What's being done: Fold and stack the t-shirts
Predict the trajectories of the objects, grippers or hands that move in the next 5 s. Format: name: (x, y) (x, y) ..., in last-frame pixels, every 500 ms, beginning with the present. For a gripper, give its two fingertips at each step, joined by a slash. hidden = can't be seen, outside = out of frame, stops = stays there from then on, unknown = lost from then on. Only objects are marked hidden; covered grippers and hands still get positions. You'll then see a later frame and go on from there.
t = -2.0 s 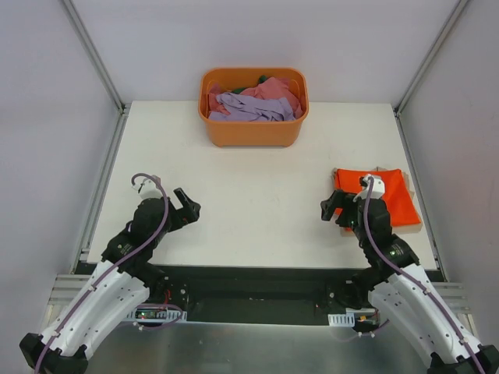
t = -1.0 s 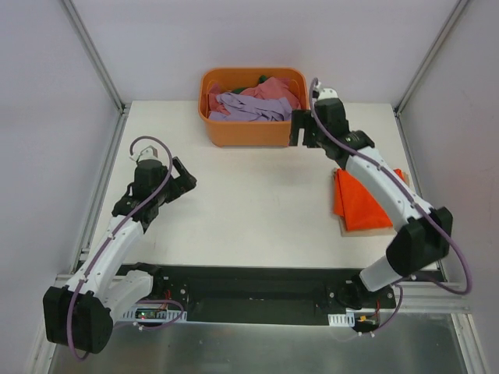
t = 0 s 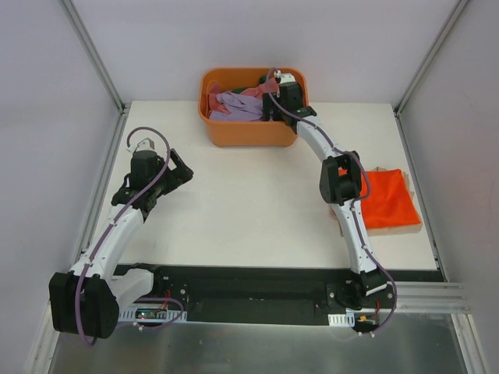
purple t-shirt: (253, 108) (253, 108) (253, 99) (251, 96) (256, 105) (261, 112) (264, 115) (265, 113) (250, 120) (242, 162) (252, 190)
robot's left gripper: (169, 183)/(191, 171) (171, 183)/(193, 170) (172, 181)/(194, 169) (172, 178)/(193, 166) (172, 179)/(193, 167) (172, 180)/(193, 168) (172, 181)/(193, 168) (172, 181)/(194, 168) (171, 182)/(192, 169) (169, 183)/(189, 171) (171, 193)/(191, 180)
robot's right gripper: (267, 115)/(288, 112) (273, 110)/(274, 110) (270, 87)/(271, 87) (265, 62)/(266, 61) (267, 93)/(277, 90) (265, 101)/(286, 92) (270, 111)/(293, 102) (280, 101)/(280, 101) (251, 89)/(251, 89) (242, 81)/(242, 81) (292, 168)/(303, 165)

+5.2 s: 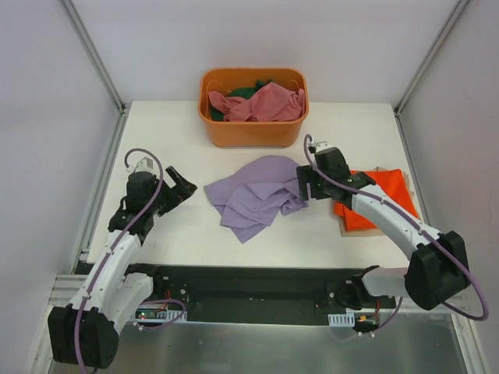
purple t-shirt: (257, 195) (257, 195) (257, 195) (257, 195) (257, 195) (255, 192) (246, 186) (232, 187) (229, 173) (254, 131) (219, 197)
robot's left gripper: (175, 199)/(195, 185) (194, 206)/(210, 193) (204, 205)/(215, 195) (214, 201)/(223, 195) (208, 201)/(216, 196) (213, 191)/(213, 190) (156, 131)/(156, 131) (60, 118)/(60, 118) (158, 46)/(158, 46) (114, 71)/(115, 71) (105, 168)/(131, 149)
robot's right gripper: (300, 193)/(323, 189) (255, 193)/(273, 176) (252, 187)/(257, 182) (282, 187)/(282, 187) (305, 196)/(305, 196) (318, 196)/(318, 196) (356, 155)/(356, 155) (389, 137)/(389, 137) (330, 71)/(330, 71) (348, 114)/(348, 114) (205, 240)/(212, 231)

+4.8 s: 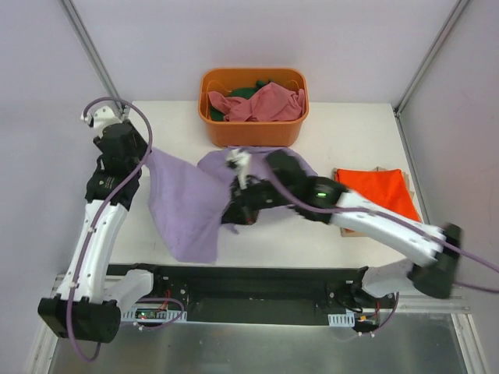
robot's left gripper: (122, 146)/(137, 138) (128, 168)/(151, 149) (174, 219)/(193, 203) (172, 188)/(191, 173) (162, 168)/(184, 153) (164, 234)/(183, 216) (162, 232)/(180, 214) (159, 232)/(178, 213) (151, 242)/(169, 220) (141, 246)/(155, 222) (145, 246)/(160, 222)
robot's right gripper: (220, 220)/(220, 218) (227, 208)/(243, 194) (275, 197)/(298, 193) (281, 214)/(305, 212) (288, 209)/(313, 208) (303, 219)/(309, 220) (312, 223)/(312, 223) (269, 179)/(274, 179) (268, 187)/(291, 184) (257, 179)/(274, 176) (266, 184)/(275, 183)

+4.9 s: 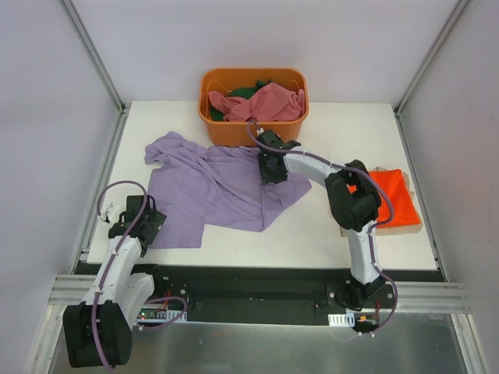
purple t-shirt: (218, 189) (218, 189) (218, 189) (218, 189) (218, 189) (219, 189) (220, 189) (219, 185) (212, 167) (209, 170) (219, 204)
robot's left gripper: (145, 246)/(160, 222) (145, 243)/(160, 221) (146, 241)/(160, 220) (147, 240)/(161, 219) (148, 237)/(163, 218) (163, 232)/(173, 219) (166, 242)/(170, 236) (163, 226)/(163, 225) (116, 152)/(116, 151) (29, 85)/(29, 84) (51, 53)/(52, 53)
robot's right gripper: (266, 183)/(275, 182) (257, 181)/(267, 179) (263, 183)/(270, 182) (263, 185)/(266, 185) (281, 184)/(281, 184) (304, 196)/(304, 196) (309, 196)/(309, 196) (311, 191)/(311, 191) (337, 141)/(337, 141) (420, 117)/(420, 117) (405, 117)/(405, 117)

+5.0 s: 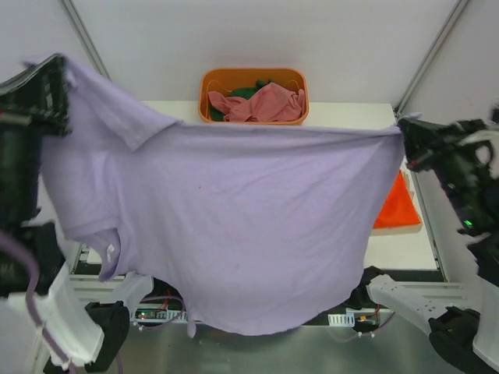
purple t-shirt: (220, 206) (237, 224) (236, 215) (236, 221) (235, 226) (235, 228) (235, 229) (235, 229) (235, 228) (232, 211) (231, 204)
robot's left gripper: (61, 49)/(62, 49) (170, 136)/(171, 136) (176, 137)/(176, 137) (170, 157)/(171, 157) (167, 181)/(168, 181) (168, 202)/(169, 201) (163, 214)/(171, 205) (163, 197)/(181, 177) (165, 193)/(183, 175) (161, 176)/(180, 160) (161, 167)/(180, 152)
robot's right gripper: (399, 116)/(399, 116) (325, 162)/(325, 162) (317, 153)/(317, 153) (319, 155)/(319, 155) (323, 160)/(323, 160) (325, 167)/(325, 167) (326, 191)/(335, 192) (298, 181)/(322, 182) (290, 183)/(313, 186) (288, 161)/(309, 166) (291, 157)/(312, 161)

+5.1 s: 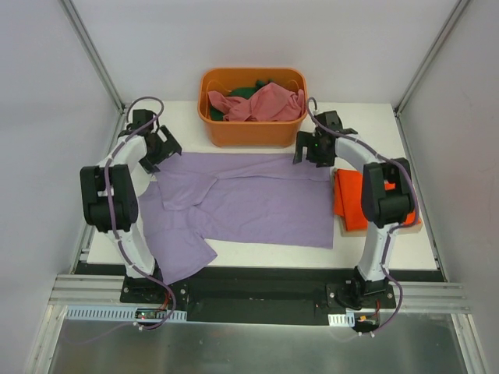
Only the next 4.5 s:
robot's left gripper: (160, 168)/(180, 153) (164, 206)/(184, 189) (165, 203)/(185, 186) (161, 205)/(181, 188) (173, 252)/(194, 235) (174, 267)/(184, 258) (181, 262)/(181, 262) (178, 250)/(178, 250) stops
robot's right gripper: (295, 162)/(317, 165) (295, 189)/(318, 191) (296, 181)/(319, 184) (299, 182)/(322, 186) (297, 193)/(321, 195) (300, 200)/(324, 201) (302, 202)/(326, 203) (307, 220)/(333, 222) (316, 231)/(336, 238) (320, 228)/(329, 231)

